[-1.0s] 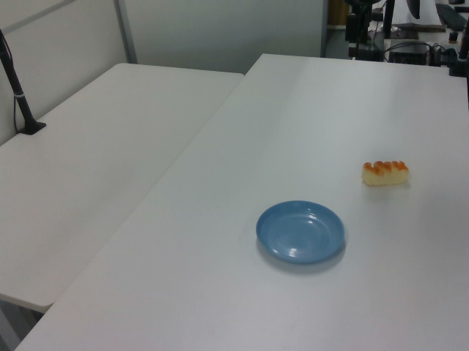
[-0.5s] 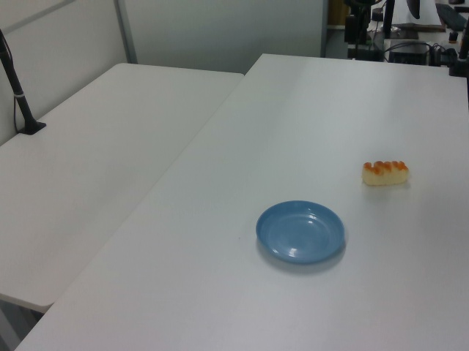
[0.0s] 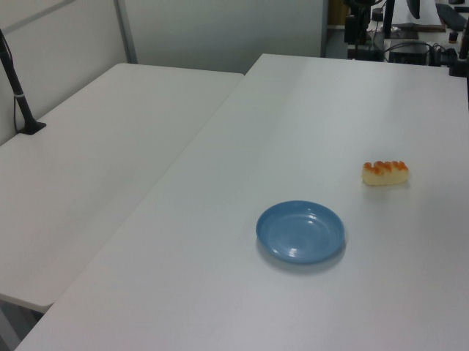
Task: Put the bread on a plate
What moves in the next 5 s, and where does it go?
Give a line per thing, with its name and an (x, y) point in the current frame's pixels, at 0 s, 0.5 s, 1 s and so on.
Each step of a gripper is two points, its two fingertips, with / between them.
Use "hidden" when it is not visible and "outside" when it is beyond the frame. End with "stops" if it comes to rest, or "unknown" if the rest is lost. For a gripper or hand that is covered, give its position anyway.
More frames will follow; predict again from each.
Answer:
bread with orange top: (385, 173) (385, 173) (385, 173) (385, 173) (385, 173) (385, 173) (385, 173) (383, 171) (368, 157) (344, 151) (322, 179)
gripper: (361, 46)/(352, 59) (371, 57)/(367, 71) (383, 93)/(386, 109) (389, 123)/(394, 141) (385, 139)/(391, 158) (382, 158)/(390, 178) (382, 165)/(388, 180) (383, 172)/(385, 177) (371, 155)/(372, 160) (339, 146)/(339, 151) (319, 181)/(318, 187)

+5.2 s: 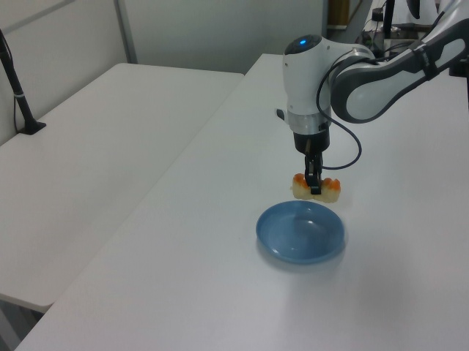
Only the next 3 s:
bread with orange top: (316, 188) (308, 210) (301, 220) (298, 227) (293, 233) stops
gripper: (317, 187)/(316, 194) (311, 208)/(309, 215) (303, 219)/(301, 226) (301, 219)/(294, 236) (297, 206)/(287, 232) (314, 138)/(302, 159) (333, 83)/(321, 100)

